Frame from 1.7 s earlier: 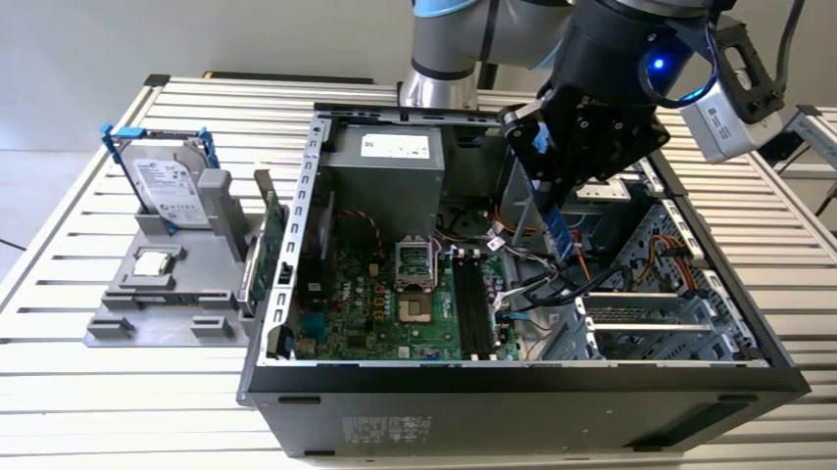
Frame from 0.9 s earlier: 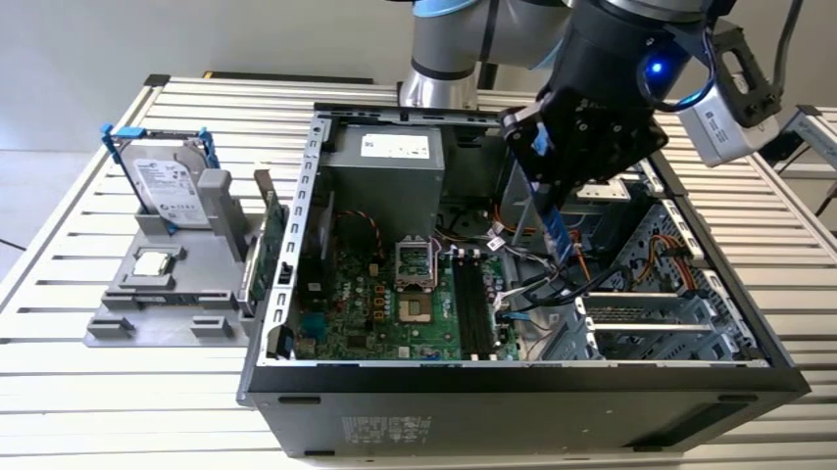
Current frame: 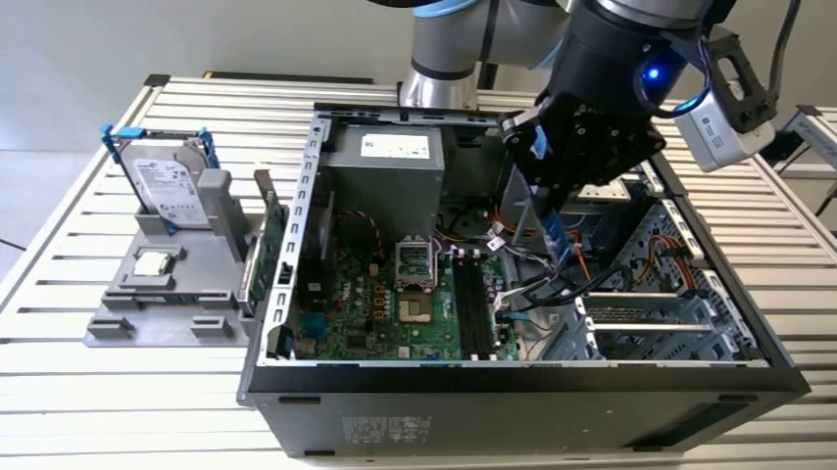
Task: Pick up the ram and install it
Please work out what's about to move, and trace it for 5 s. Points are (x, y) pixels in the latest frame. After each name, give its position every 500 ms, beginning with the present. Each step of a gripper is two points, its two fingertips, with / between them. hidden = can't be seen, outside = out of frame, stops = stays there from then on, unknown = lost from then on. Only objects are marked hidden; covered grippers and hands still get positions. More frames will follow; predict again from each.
blue RAM stick: (544, 210) (544, 211) (543, 213) (542, 215) (541, 217) (540, 219) (539, 221) (539, 223) stops
gripper: (545, 211)/(545, 211) (544, 212)/(544, 212) (543, 214)/(543, 214) (542, 215)/(542, 215) (541, 217)/(541, 217) (540, 219)/(540, 219) (539, 221)/(539, 221) (538, 222)/(538, 222) stops

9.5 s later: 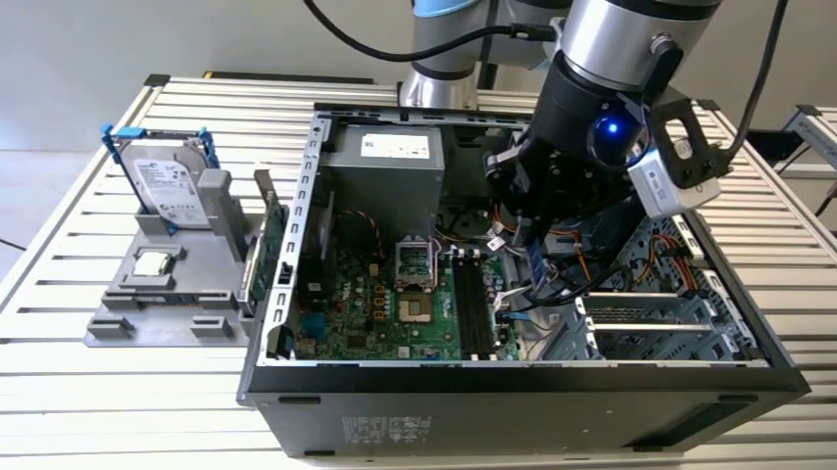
blue RAM stick: (528, 238) (527, 240) (524, 242) (522, 244) (520, 245) (519, 245) (518, 247) (517, 248) (515, 250) stops
gripper: (531, 239)/(531, 239) (529, 242)/(529, 242) (526, 244)/(526, 244) (522, 247)/(522, 247) (521, 247)/(521, 247) (520, 247)/(520, 247) (519, 247)/(519, 247) (518, 247)/(518, 247) (516, 248)/(516, 248) (513, 250)/(513, 250) (511, 255)/(511, 255)

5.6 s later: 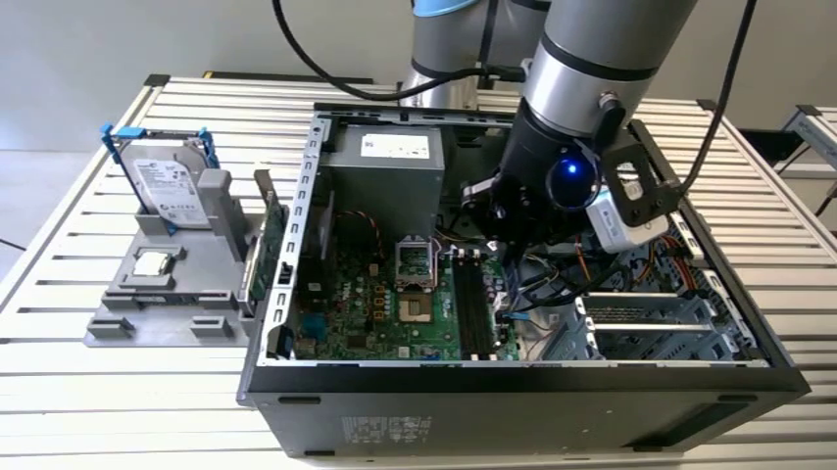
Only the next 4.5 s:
blue RAM stick: (509, 260) (507, 263) (505, 267) (504, 268) (504, 269) (504, 270) (502, 272) (502, 275) stops
gripper: (508, 260)/(508, 260) (506, 265)/(506, 265) (505, 267)/(505, 267) (504, 268)/(504, 268) (504, 269)/(504, 269) (504, 270)/(504, 270) (503, 272)/(503, 272) (502, 274)/(502, 274) stops

